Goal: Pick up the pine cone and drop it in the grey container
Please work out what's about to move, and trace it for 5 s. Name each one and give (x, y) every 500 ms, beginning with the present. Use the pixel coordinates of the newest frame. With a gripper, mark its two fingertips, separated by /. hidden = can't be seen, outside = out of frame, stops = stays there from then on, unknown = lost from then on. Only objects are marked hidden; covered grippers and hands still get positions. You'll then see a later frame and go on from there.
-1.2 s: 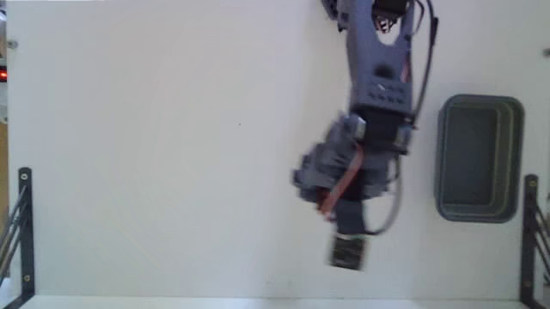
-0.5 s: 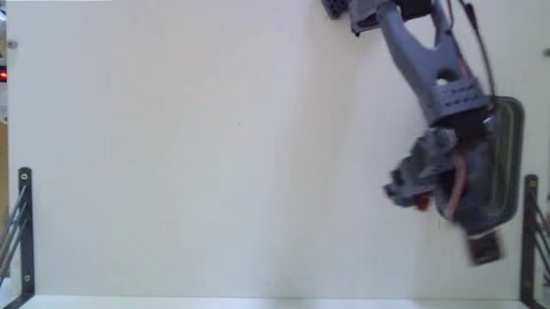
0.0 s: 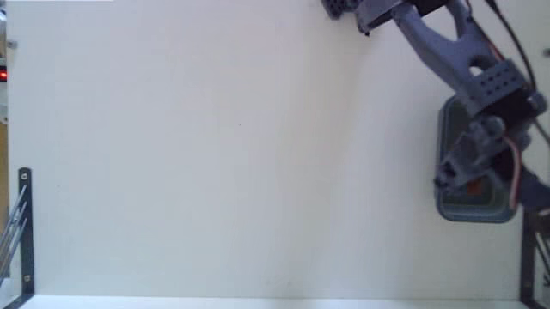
brown pine cone: (469, 171) (480, 165) (484, 162) (477, 159) (469, 142) (476, 124) stops
gripper: (484, 175)/(473, 157) (504, 166)/(491, 149) (505, 166)/(491, 149) (505, 166)/(491, 149) (508, 163)/(456, 99) stops

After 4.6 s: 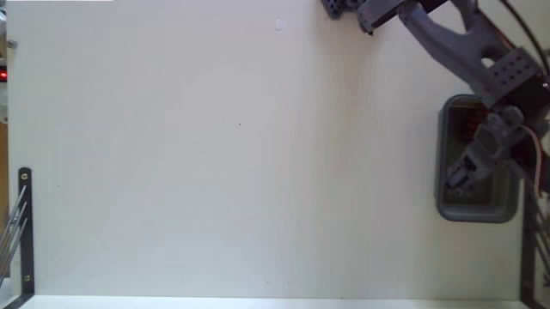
gripper: (508, 163)/(456, 99) (508, 163)/(456, 99) (508, 163)/(456, 99) (508, 163)/(456, 99) (508, 163)/(456, 99) (508, 163)/(456, 99) (508, 163)/(456, 99) (506, 163)/(455, 98) (477, 165)/(435, 95) (440, 158)/(411, 85) (407, 145)/(390, 71)

